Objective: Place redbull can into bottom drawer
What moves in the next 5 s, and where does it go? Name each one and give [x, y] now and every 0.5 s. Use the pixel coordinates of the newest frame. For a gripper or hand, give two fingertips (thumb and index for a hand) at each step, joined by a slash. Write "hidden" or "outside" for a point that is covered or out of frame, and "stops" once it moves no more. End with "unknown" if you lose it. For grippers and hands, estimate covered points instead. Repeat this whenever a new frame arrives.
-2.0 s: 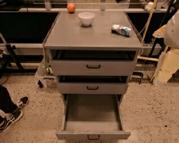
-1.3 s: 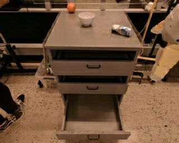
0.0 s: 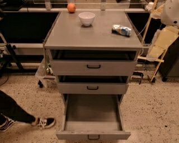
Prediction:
robot gripper with yellow fingers: [150, 60]/[151, 16] [157, 50]/[164, 13] [156, 40]/[168, 12] [151, 40]/[164, 14] [137, 39]/[148, 20] [116, 36]/[127, 20] [109, 35]/[120, 19] [116, 33]/[132, 21] [119, 32]/[135, 23] [119, 32]/[134, 24] [118, 32]/[132, 25]
human hand: outside [14, 1]/[22, 9] outside outside [5, 20]/[16, 29] outside outside [6, 13]/[6, 23] [6, 17]/[10, 24] [6, 23]/[16, 26] [6, 28]/[18, 32]

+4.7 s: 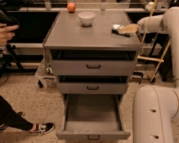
crushed Red Bull can: [121, 30] [121, 30] [121, 30] [119, 30] [117, 30] [116, 32] [125, 28] [137, 20] [143, 15] [149, 9] [151, 4]
robot gripper with yellow fingers: [119, 31]/[134, 25] [117, 32]/[131, 26] [115, 33]/[129, 27] [115, 33]/[125, 28] [116, 33]/[122, 29] [117, 34]/[122, 31] [128, 32]/[133, 28] [141, 26]/[147, 21] [147, 21]/[154, 15] [152, 17]/[161, 9] [151, 9]/[161, 3]
human hand: [6, 25]/[18, 27] [6, 30]/[18, 34] [6, 35]/[18, 41] [6, 35]/[17, 42] outside outside outside outside outside outside outside

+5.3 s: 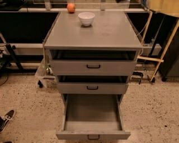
crushed Red Bull can: [150, 2] [136, 9] [121, 30] [105, 59] [101, 75] [102, 76] [103, 81] [104, 88] [103, 91] [100, 98] [98, 106]
robot gripper with yellow fingers: [148, 3]/[158, 0] [138, 17]/[149, 8] [123, 40]/[134, 30] [106, 67]/[115, 58] [101, 82]/[109, 74] [102, 83]/[110, 76] [106, 87]/[111, 81] [107, 94]/[112, 88] [106, 97]/[111, 91] [103, 103]/[107, 98] [101, 111]/[105, 106]

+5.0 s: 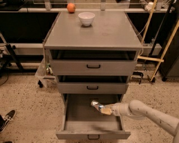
crushed Red Bull can: [98, 106] [97, 106] [98, 106] [100, 106] [103, 107] [101, 111] [100, 112] stops
robot gripper with yellow fingers: [101, 111]/[105, 106] [101, 110]/[104, 106] [100, 109]/[104, 106] [102, 109]/[106, 106] [104, 111]/[108, 107] [102, 115]/[106, 111] [101, 117]/[105, 113] [101, 117]/[105, 113] [100, 118]/[107, 113] [98, 120]/[111, 111] [98, 121]/[113, 110]

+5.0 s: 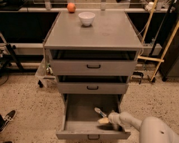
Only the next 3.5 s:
robot gripper with yellow fingers: [98, 121]/[113, 110] [105, 113]/[125, 102] [113, 104]/[136, 93] [117, 98]/[144, 87] [126, 90]/[156, 78] [135, 82]/[168, 69] outside outside

